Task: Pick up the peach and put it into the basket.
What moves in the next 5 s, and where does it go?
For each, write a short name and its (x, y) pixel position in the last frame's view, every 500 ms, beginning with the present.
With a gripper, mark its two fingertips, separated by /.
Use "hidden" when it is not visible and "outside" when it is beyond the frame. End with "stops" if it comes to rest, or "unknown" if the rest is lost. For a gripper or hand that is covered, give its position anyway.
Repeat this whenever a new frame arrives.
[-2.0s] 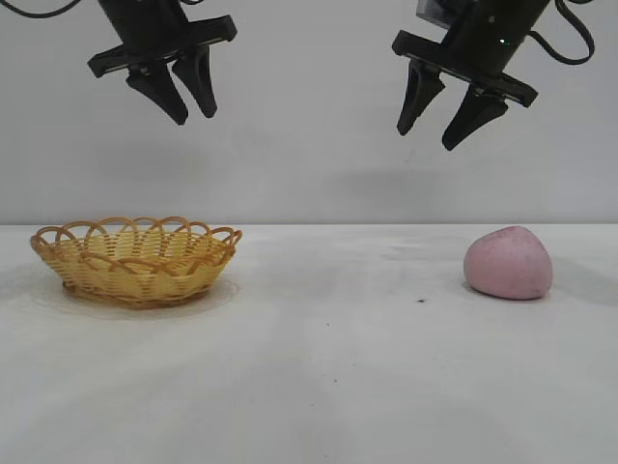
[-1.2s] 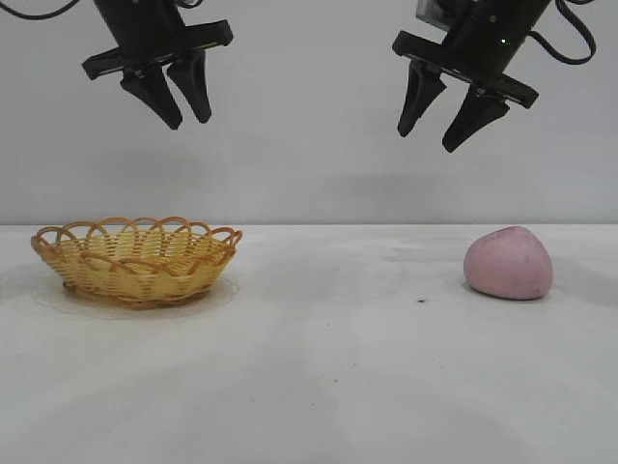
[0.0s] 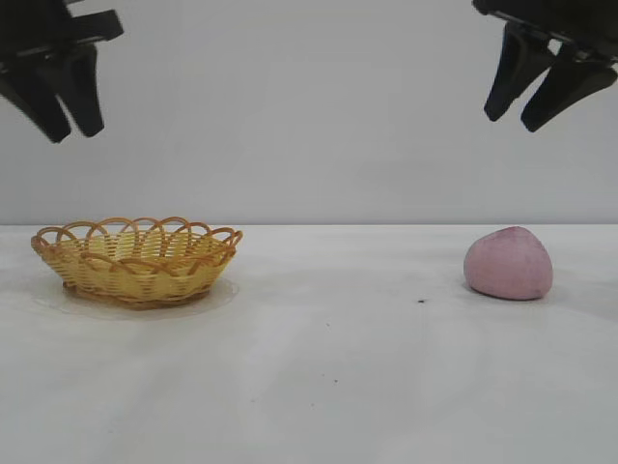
yellow wicker basket: (136, 262) (136, 262) (141, 262) (148, 261) (173, 259) (248, 253) (303, 258) (319, 257) (315, 255) stops
left gripper: (59, 140)/(93, 134) (30, 217)/(65, 213) (39, 227)/(68, 223) (53, 233)/(71, 230) (79, 235)/(90, 232) (144, 226)/(155, 220) (191, 256)/(203, 246) (211, 251)/(222, 240) (149, 231)/(175, 220) (42, 213)/(94, 204) outside
right gripper: (491, 119)/(530, 130) (494, 118)/(533, 130) (493, 119)/(531, 130) (491, 118)/(530, 130) (491, 118)/(529, 130) (490, 119)/(529, 130) (490, 118)/(528, 130) (489, 117)/(526, 129) (498, 132)/(537, 143) (516, 160)/(555, 170) (519, 165)/(559, 173)

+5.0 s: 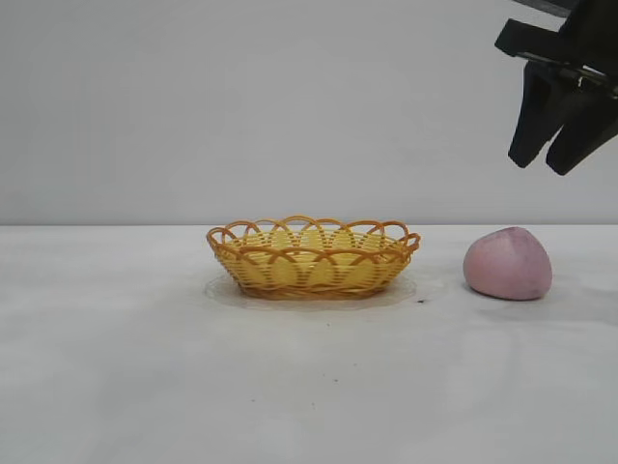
pink peach: (508, 264) (508, 264) (508, 264) (508, 264) (508, 264) (508, 264) (493, 246) (426, 162) (324, 185) (307, 248) (312, 249)
right gripper: (519, 165)/(559, 173) (515, 163)/(554, 171) (513, 161)/(553, 171) (509, 159)/(548, 169) (503, 165)/(543, 176) (505, 201)/(544, 211) (494, 230)/(529, 237) (434, 145)/(450, 145) (333, 170)/(347, 168) (306, 209)/(336, 216) (347, 155)/(395, 168)

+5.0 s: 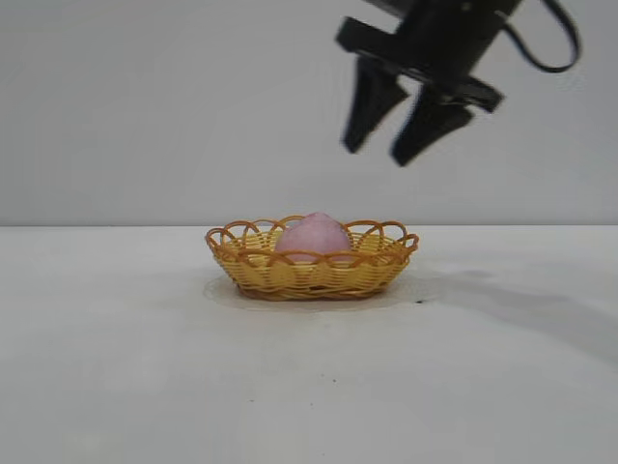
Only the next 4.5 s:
right gripper: (351, 151)/(400, 163) (614, 157)/(616, 168) outside outside outside outside outside outside outside outside

